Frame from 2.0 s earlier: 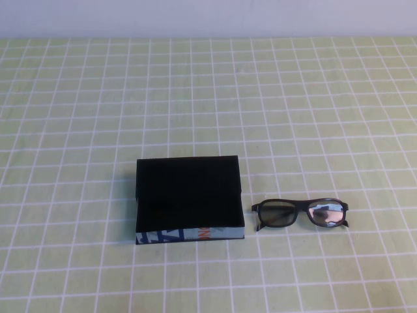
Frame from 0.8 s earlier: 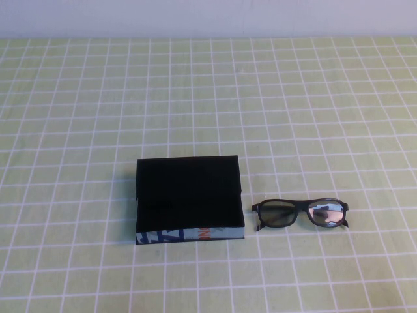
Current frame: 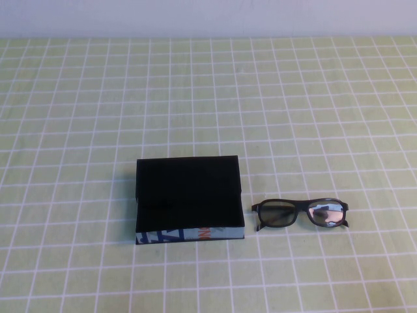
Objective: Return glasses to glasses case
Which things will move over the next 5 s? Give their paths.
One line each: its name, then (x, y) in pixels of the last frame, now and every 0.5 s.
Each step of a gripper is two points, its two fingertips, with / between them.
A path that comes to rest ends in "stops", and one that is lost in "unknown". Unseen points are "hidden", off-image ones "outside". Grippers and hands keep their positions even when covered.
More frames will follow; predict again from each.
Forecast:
robot's left gripper: outside outside outside outside outside outside outside outside (15, 178)/(15, 178) (36, 208)/(36, 208) (38, 214)/(38, 214)
robot's right gripper: outside outside outside outside outside outside outside (393, 117)/(393, 117) (320, 182)/(322, 175) (302, 207)/(307, 189) (301, 208)/(302, 202)

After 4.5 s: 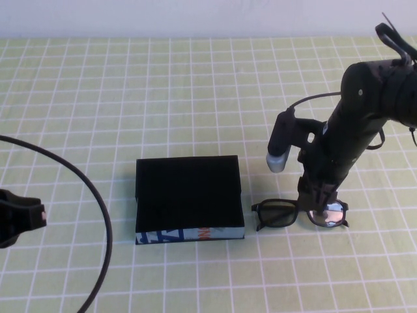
black-framed glasses: (300, 213) (302, 212) (304, 210) (305, 209) (305, 209) (306, 204) (282, 191) (216, 176) (200, 191) (189, 205) (190, 213)
robot's left gripper: (36, 208)/(36, 208) (38, 214)/(38, 214) (38, 216)/(38, 216) (44, 222)/(44, 222) (49, 223)/(49, 223) (49, 223)/(49, 223) (49, 225)/(49, 225) (45, 203)/(45, 203) (45, 202)/(45, 202) (45, 202)/(45, 202) (47, 213)/(48, 213)
robot's right gripper: (302, 207)/(307, 189) (301, 208)/(302, 202) (304, 207)/(306, 200) (306, 209)/(309, 191) (302, 209)/(306, 190) (302, 210)/(303, 204) (291, 171)/(292, 169) (215, 176)/(215, 175) (187, 193)/(187, 191) (187, 206)/(187, 203) (184, 193)/(184, 185)

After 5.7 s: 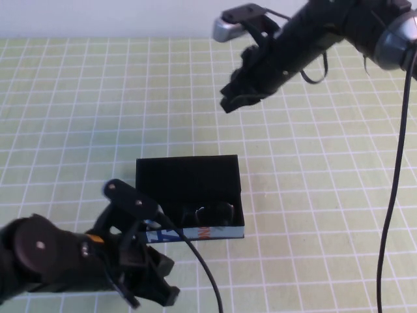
black glasses case: (189, 200) (189, 200) (185, 198) (184, 208) (186, 220) stops
robot's left gripper: (168, 267)/(168, 267) (166, 263)/(166, 263) (163, 255)/(163, 255) (163, 255)/(163, 255) (183, 301)/(183, 301) (61, 231)/(61, 231) outside outside outside outside outside
robot's right gripper: (226, 107)/(226, 107) (230, 150)/(230, 150) (214, 148)/(214, 148) (212, 165)/(212, 165) (197, 201)/(197, 201) (259, 128)/(259, 128) (340, 52)/(340, 52) outside outside stops

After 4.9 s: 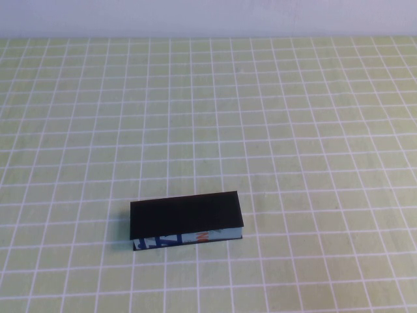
robot's left gripper: outside outside outside outside (7, 229)/(7, 229) outside outside outside outside outside outside

